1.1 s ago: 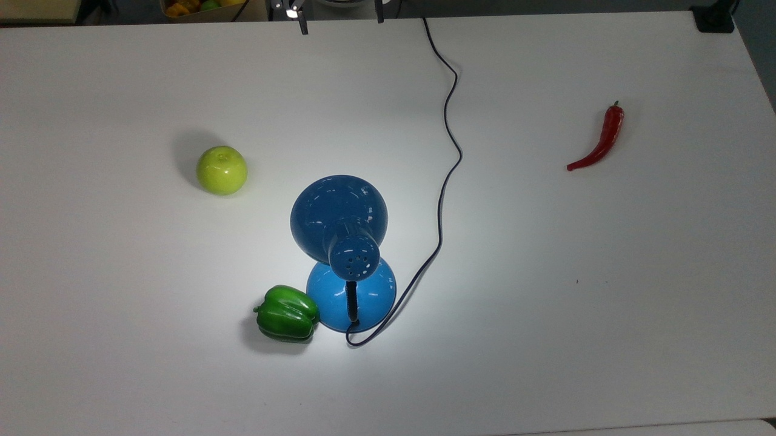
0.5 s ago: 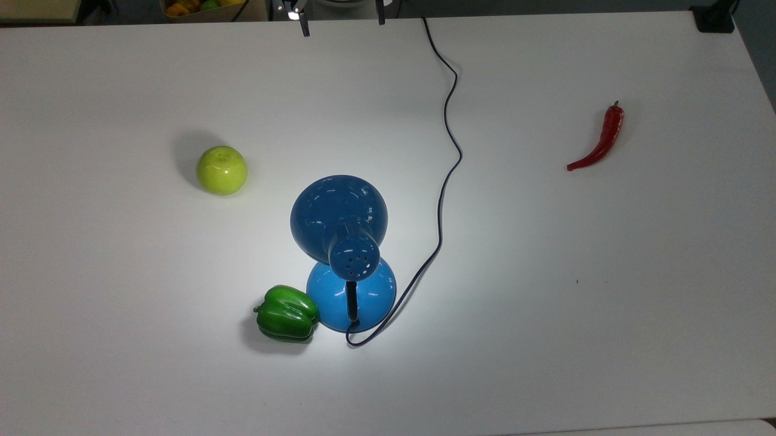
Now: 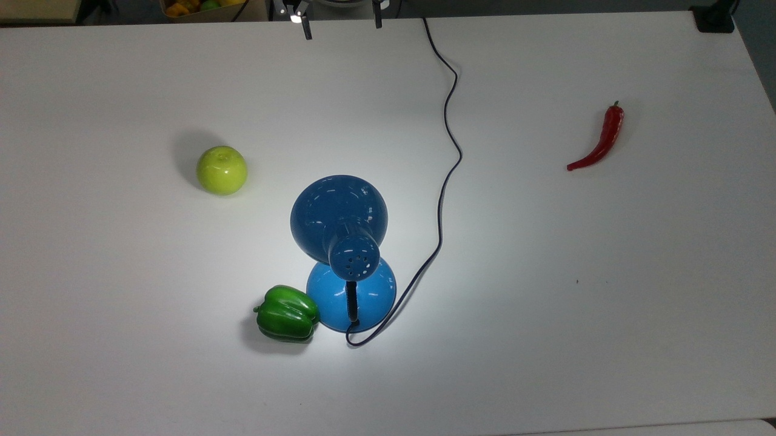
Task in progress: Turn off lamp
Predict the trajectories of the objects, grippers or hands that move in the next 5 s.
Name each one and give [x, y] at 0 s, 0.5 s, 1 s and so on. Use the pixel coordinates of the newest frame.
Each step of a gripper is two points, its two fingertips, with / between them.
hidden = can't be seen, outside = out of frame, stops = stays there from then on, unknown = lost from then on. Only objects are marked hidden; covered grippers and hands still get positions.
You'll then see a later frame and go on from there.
black two-finger gripper: [308, 39]/[378, 28] [335, 49]/[355, 46] [343, 68]/[349, 68] [342, 102]/[348, 102] [341, 144]/[347, 144] [341, 186]/[347, 186] [341, 218]/[347, 218] [341, 237]/[347, 237] [341, 248]/[347, 248] stops

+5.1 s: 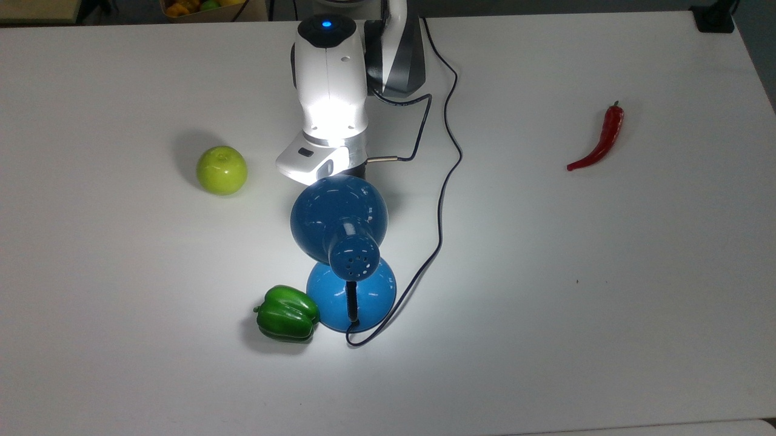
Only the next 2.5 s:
black two-finger gripper: [344, 251]/[350, 251] [344, 252]/[350, 252] [344, 252]/[350, 252] [341, 232]/[347, 232] [315, 166]/[352, 163] [288, 76]/[352, 72]

